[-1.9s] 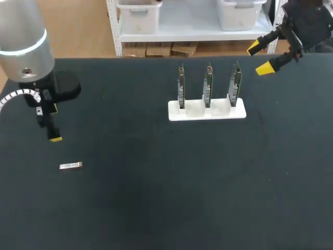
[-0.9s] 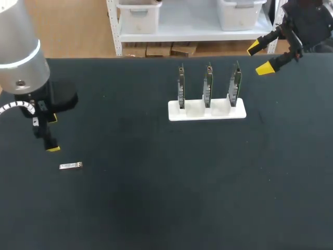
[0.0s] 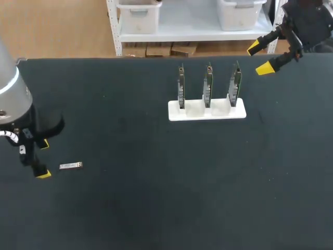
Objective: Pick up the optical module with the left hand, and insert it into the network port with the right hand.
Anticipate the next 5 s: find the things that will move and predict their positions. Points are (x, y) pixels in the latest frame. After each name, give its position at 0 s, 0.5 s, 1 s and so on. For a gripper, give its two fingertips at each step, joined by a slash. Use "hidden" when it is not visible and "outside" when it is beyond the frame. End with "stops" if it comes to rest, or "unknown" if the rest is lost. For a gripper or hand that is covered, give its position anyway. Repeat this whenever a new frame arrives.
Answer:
small silver optical module: (71, 166) (71, 166) (71, 166) (71, 166) (71, 166) (71, 166) (71, 166) (71, 166) (71, 166) (72, 166) (70, 143)
robot's left gripper: (45, 148)/(47, 174) (49, 153)/(51, 180) (50, 155)/(51, 183) (58, 157)/(59, 185) (60, 158)/(60, 187) (64, 157)/(63, 183) (65, 158)/(64, 184) (65, 157)/(64, 184) (64, 164)/(64, 177) (63, 169)/(63, 172) (64, 148)/(64, 151)

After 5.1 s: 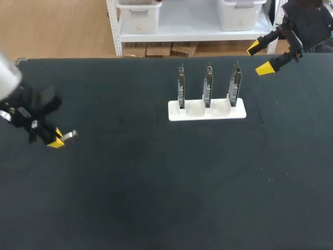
small silver optical module: (68, 136) (61, 137) (90, 116) (123, 89) (137, 74) (144, 69) (159, 57) (165, 46) (154, 39) (149, 39) (149, 39)
robot's left gripper: (60, 141)/(60, 144) (54, 142)/(54, 146) (60, 141)/(60, 144) (117, 91)/(116, 95) (133, 79)/(132, 83) (133, 79)/(133, 83) (150, 67)/(150, 71) (171, 55)/(171, 58) (138, 43)/(140, 46) (144, 49)/(145, 52) (144, 49)/(145, 52)

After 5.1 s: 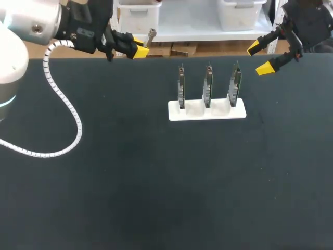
small silver optical module: (149, 39) (181, 21) (207, 21) (227, 24) (233, 29) (234, 27) (235, 24) (239, 31) (244, 39) (250, 44) (250, 44)
robot's left gripper: (144, 49)/(146, 52) (174, 31)/(176, 34) (203, 26)/(204, 29) (224, 39)/(226, 42) (227, 39)/(229, 42) (228, 34)/(229, 37) (228, 34)/(229, 37) (243, 33)/(244, 36) (239, 48)/(241, 50) (249, 53)/(250, 56) (245, 48)/(247, 50)

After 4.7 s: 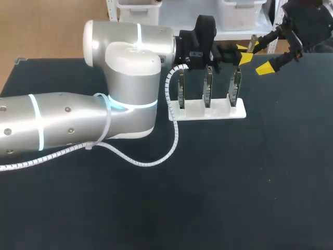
small silver optical module: (252, 45) (248, 43) (246, 45) (244, 47) (244, 49) (244, 51) stops
robot's left gripper: (248, 53)/(250, 56) (245, 51)/(246, 54) (242, 52)/(243, 54) (241, 57)/(242, 59) (240, 58)/(241, 61) stops
robot's right gripper: (257, 71)/(249, 53) (257, 71)/(249, 53) (257, 71)/(249, 53) (257, 71)/(249, 53) (257, 71)/(249, 53) (257, 71)/(249, 53) (257, 71)/(249, 53) (257, 71)/(249, 53) (261, 66)/(254, 48) (261, 61)/(252, 41) (255, 60)/(244, 39)

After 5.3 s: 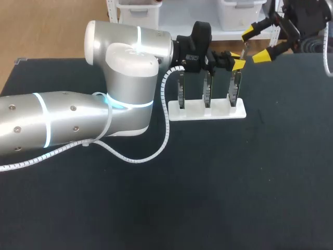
robot's left gripper: (241, 61)/(243, 63) (241, 61)/(243, 63) (241, 61)/(243, 63) (241, 61)/(243, 63) (241, 61)/(243, 63) (239, 57)/(245, 67) (238, 53)/(247, 70) (237, 47)/(246, 65) (230, 49)/(238, 67) (231, 51)/(238, 70) (230, 51)/(237, 70)
robot's right gripper: (253, 58)/(242, 39) (250, 57)/(239, 38) (249, 58)/(239, 38) (248, 52)/(242, 40) (247, 49)/(245, 46) (248, 48)/(246, 45) (249, 48)/(247, 45) stops

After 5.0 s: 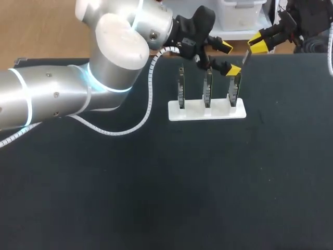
small silver optical module: (248, 55) (245, 56) (242, 57) (242, 58) stops
robot's right gripper: (250, 48)/(249, 45) (248, 50)/(246, 47) (243, 52)/(242, 49) (244, 52)/(243, 49) (243, 53)/(241, 49) (242, 54)/(241, 51) stops

